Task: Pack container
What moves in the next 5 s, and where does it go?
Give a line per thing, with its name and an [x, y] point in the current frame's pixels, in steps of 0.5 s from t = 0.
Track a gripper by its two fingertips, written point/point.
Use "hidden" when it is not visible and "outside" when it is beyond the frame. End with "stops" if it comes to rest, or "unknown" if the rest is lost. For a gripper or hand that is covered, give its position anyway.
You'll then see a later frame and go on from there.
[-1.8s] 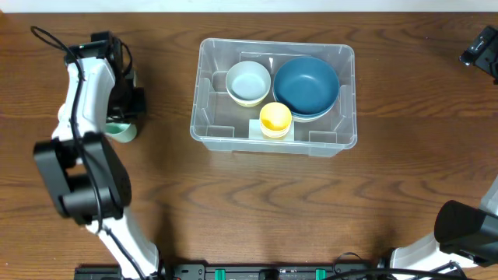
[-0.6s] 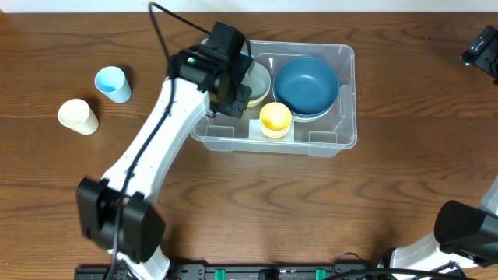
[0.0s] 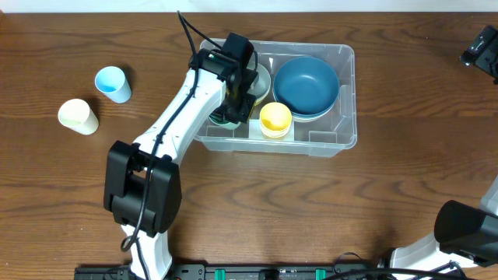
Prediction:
light blue cup: [113, 84] [113, 84] [113, 84] [113, 84] [113, 84] [113, 84] [114, 86] [119, 93] hidden hidden [221, 96]
robot's left gripper: [238, 117]/[238, 117] [230, 118]/[246, 124] [230, 102]/[249, 109] [132, 56]/[168, 57] [88, 68]/[121, 64] [109, 77]/[138, 78] [125, 87]/[136, 87] [132, 92]/[133, 92] [160, 45]/[161, 45] [230, 81]/[231, 81] [233, 101]/[234, 101]

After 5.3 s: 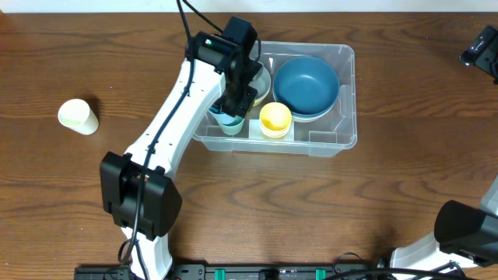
cream white cup: [78, 117] [78, 117] [78, 117] hidden [78, 117] [78, 117] [82, 116] [103, 93] hidden hidden hidden
robot's left gripper: [236, 110]/[237, 110] [231, 107]/[247, 116] [218, 92]/[242, 103] [92, 80]/[125, 73] [69, 104]/[97, 93] [81, 110]/[107, 103] [97, 112]/[98, 112] [119, 87]/[120, 87] [208, 69]/[209, 69] [233, 95]/[233, 95] [236, 105]/[237, 105]

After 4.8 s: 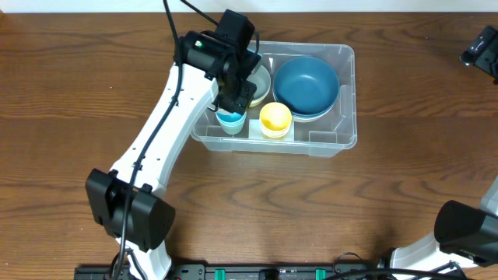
robot's left gripper: [235, 102]/[236, 102] [236, 108]/[237, 108] [231, 102]/[247, 110] [204, 95]/[245, 115] [164, 136]/[210, 161] [111, 175]/[168, 200] [81, 163]/[146, 174] [128, 135]/[179, 146] [148, 147]/[191, 156] [155, 153]/[196, 161] [155, 154]/[195, 162]

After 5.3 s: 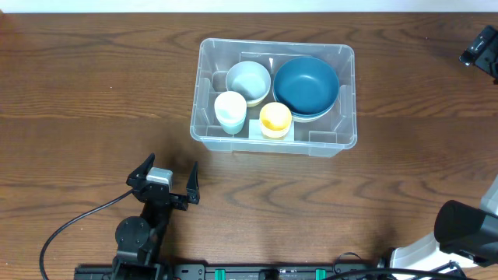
robot's right gripper: [476, 56]/outside [476, 56]/outside [468, 54]/outside [445, 45]/[496, 68] [445, 85]/outside [422, 118]/[471, 136] [389, 127]/[431, 133] [369, 151]/[412, 149] [361, 156]/[404, 152] [358, 158]/[401, 153] [358, 158]/[401, 153]

